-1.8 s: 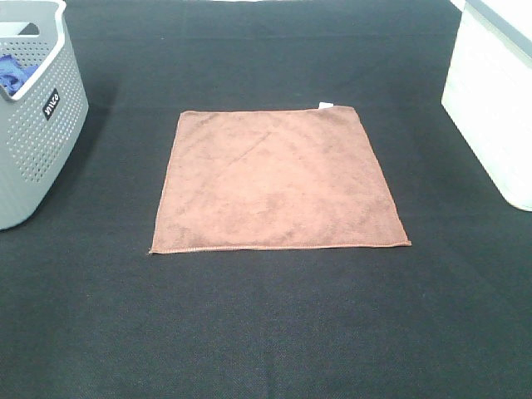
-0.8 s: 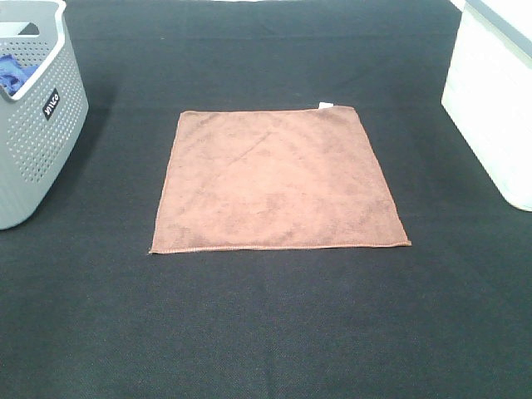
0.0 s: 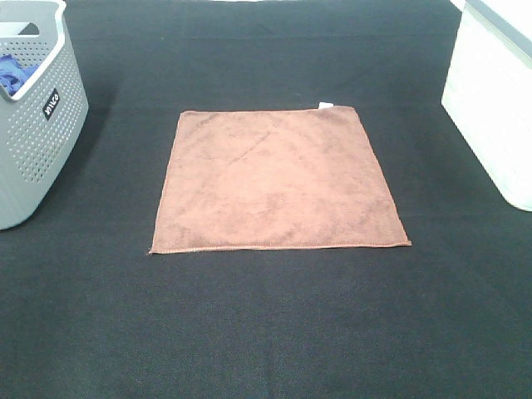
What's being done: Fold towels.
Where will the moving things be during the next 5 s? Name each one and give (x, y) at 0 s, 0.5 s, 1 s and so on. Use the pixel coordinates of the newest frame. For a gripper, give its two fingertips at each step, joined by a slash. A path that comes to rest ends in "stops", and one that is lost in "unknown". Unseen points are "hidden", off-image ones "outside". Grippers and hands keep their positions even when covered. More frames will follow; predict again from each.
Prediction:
left gripper: outside outside outside outside outside outside outside (20, 204)/(15, 224) (106, 206)/(71, 223) (155, 211)/(115, 231) (171, 215)/(134, 235)
right gripper: outside outside outside outside outside outside outside (495, 221)/(502, 228) (445, 193)/(493, 209) (403, 194)/(456, 211) (382, 206)/(430, 222)

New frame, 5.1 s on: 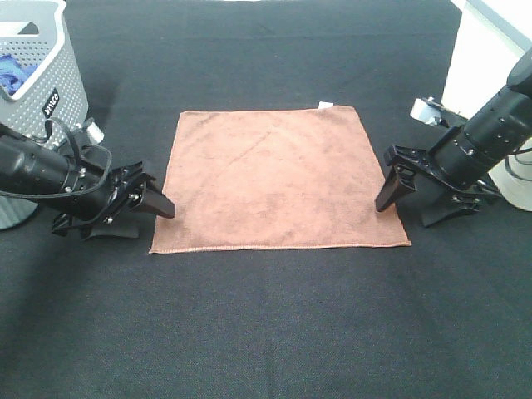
orange towel: (277, 181) (277, 181) (275, 181) (269, 192) (261, 234) (257, 201) (254, 179) stops
left gripper: (174, 215)/(138, 236) (201, 215)/(168, 233) (191, 231)/(188, 234) (162, 246)/(158, 249) (132, 303)/(128, 307) (134, 209)/(131, 213) (147, 160)/(144, 165) (166, 157)/(162, 160) (176, 161)/(152, 166) (176, 167)/(130, 174) (180, 173)/(147, 180)
right gripper: (377, 209)/(425, 225) (352, 205)/(396, 220) (366, 220)/(370, 222) (374, 234)/(379, 235) (392, 284)/(397, 286) (383, 202)/(388, 205) (361, 149)/(365, 151) (354, 153)/(358, 155) (339, 161)/(381, 173) (344, 167)/(396, 180) (344, 167)/(396, 180)

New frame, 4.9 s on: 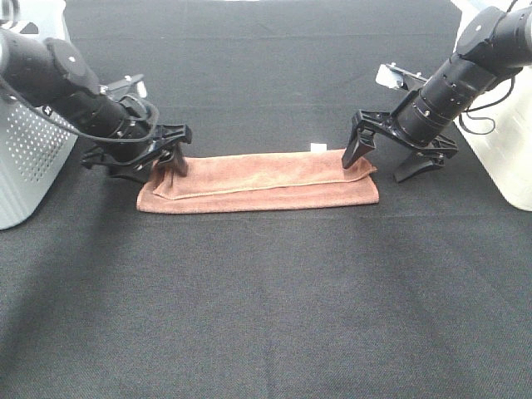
orange towel: (258, 183) (244, 178) (249, 174) (262, 169) (269, 173) (271, 175) stops
left gripper: (184, 175)/(147, 182) (158, 160)/(146, 166) (194, 138)/(190, 142) (259, 113)/(253, 118) (301, 113)/(275, 131) (303, 97)/(270, 116) (241, 44)/(209, 58) (232, 43)/(200, 55) (209, 33)/(172, 37) outside outside
right gripper: (344, 167)/(396, 180) (344, 167)/(396, 180) (344, 167)/(396, 181) (344, 168)/(396, 182) (343, 167)/(396, 183) (325, 159)/(374, 181) (264, 129)/(300, 166) (284, 126)/(318, 164) (310, 115)/(347, 152) (362, 53)/(417, 80) outside

